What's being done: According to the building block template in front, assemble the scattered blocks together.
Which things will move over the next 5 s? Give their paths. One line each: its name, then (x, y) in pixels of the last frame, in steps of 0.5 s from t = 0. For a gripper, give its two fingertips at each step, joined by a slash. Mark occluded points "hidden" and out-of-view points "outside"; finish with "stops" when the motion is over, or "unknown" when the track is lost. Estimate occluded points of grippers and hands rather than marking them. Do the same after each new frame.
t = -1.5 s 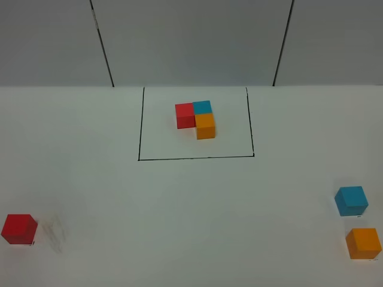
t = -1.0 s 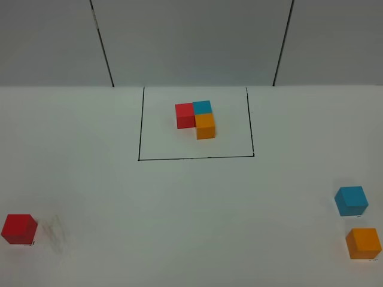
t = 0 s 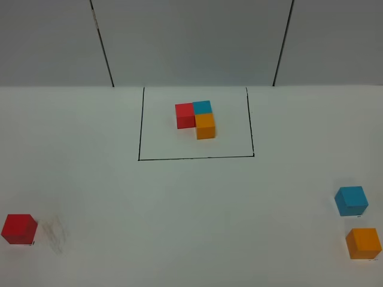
left gripper: outside outside outside outside outside outside (5, 197)/(0, 197) (10, 207)/(0, 207) (15, 218)/(0, 218) (20, 227)/(0, 227) (29, 224)/(0, 225)

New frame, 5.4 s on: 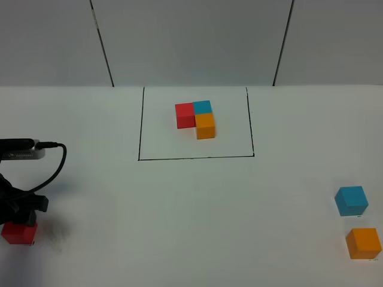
red cube: (19, 229) (19, 229) (19, 229) (19, 229) (19, 230) (19, 229) (11, 206) (12, 188) (65, 184) (102, 174) (125, 165)
left gripper: (32, 225)/(0, 225) (30, 226)/(0, 227) (34, 230)/(0, 231) (37, 233)/(0, 234) (34, 234)/(2, 234) (32, 233)/(2, 233) (21, 210)/(1, 205) (17, 193)/(2, 183) (66, 197)/(60, 178) (102, 187)/(98, 168) (125, 177)/(122, 158)

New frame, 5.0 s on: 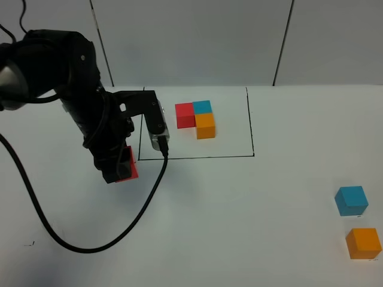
red cube: (124, 164) (141, 173) (159, 181) (172, 184) (174, 185) (174, 190) (174, 194) stops
left gripper: (124, 176)/(121, 157) (141, 185)/(140, 166) (158, 195)/(158, 174) (171, 198)/(172, 178) (172, 199)/(173, 179) (173, 203)/(174, 184) (172, 207)/(174, 187) (172, 207)/(174, 187) (172, 211)/(174, 183) (173, 203)/(176, 170) (182, 185)/(184, 151)

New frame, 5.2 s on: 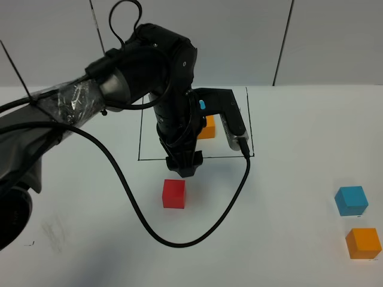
left gripper: (187, 176)/(188, 143) (158, 120)/(136, 98) (92, 118)/(78, 99) (26, 117)/(21, 101) outside outside outside outside outside outside outside

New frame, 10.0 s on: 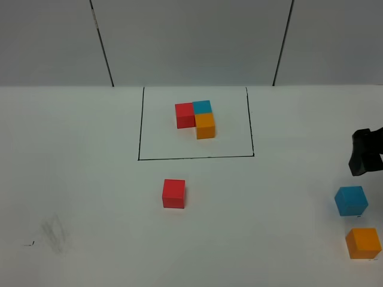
right gripper: (354, 173)/(382, 165) (350, 173)/(382, 171) (349, 173)/(382, 173) (340, 181)/(382, 180) (339, 198)/(382, 198) (334, 198)/(382, 197) (329, 199)/(381, 198) (327, 206)/(377, 205) (326, 207)/(376, 205) (328, 210)/(375, 209) (338, 209)/(369, 208)

